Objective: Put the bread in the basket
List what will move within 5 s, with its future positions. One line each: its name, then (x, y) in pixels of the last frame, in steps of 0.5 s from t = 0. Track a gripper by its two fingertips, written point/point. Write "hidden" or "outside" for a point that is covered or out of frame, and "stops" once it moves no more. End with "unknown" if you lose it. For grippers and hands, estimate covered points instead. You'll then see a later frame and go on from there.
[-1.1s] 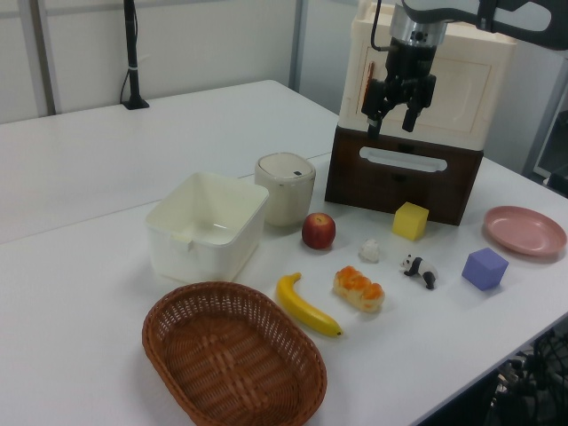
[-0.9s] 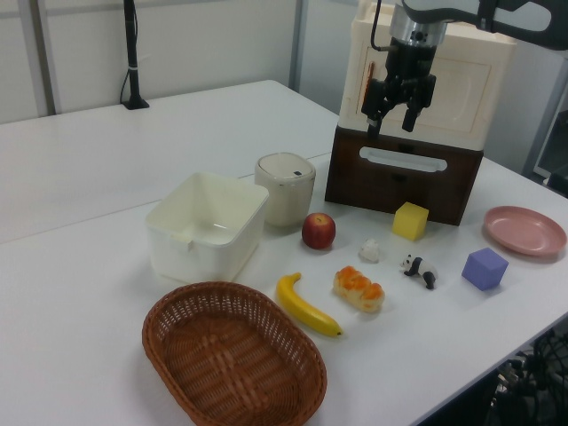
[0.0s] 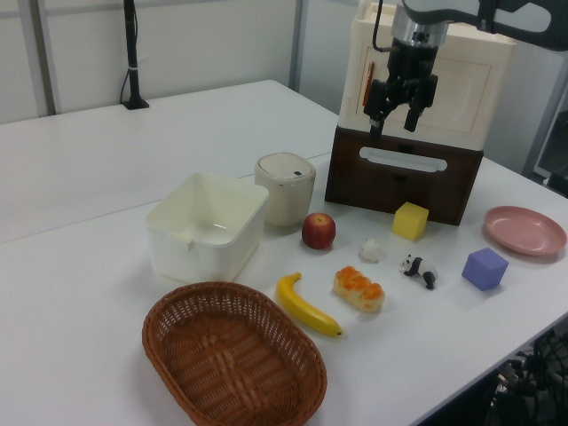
gripper: (408, 131)/(376, 139) (398, 141)/(366, 149) (392, 169)/(359, 177) (404, 193)/(371, 202) (409, 223)/(375, 234) (406, 230)/(373, 241) (391, 249)/(357, 263) (383, 251)/(352, 268) (380, 266)/(349, 283) (379, 270)/(348, 288) (377, 280)/(353, 295)

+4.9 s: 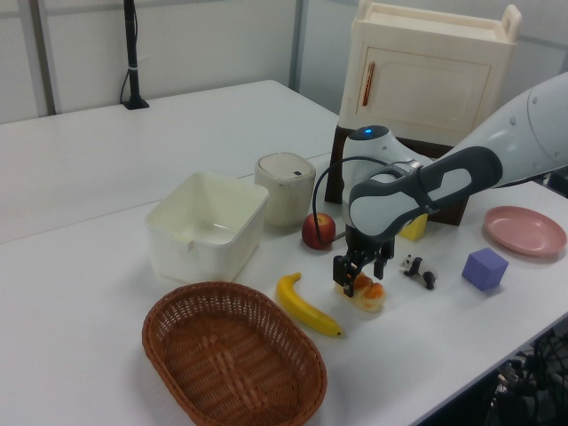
orange-topped bread roll: (359, 289) (366, 285) (359, 246) (317, 244) (277, 287) (263, 333) (263, 344) (262, 350) stops
gripper: (378, 278)/(350, 294) (369, 287)/(363, 291) (362, 248)/(355, 252) (318, 243)/(311, 247) (276, 285)/(268, 291) (264, 332)/(256, 340) (271, 314)/(242, 342) (284, 264)/(248, 290) (350, 174)/(310, 186) (393, 149)/(352, 156) (400, 146)/(362, 152)

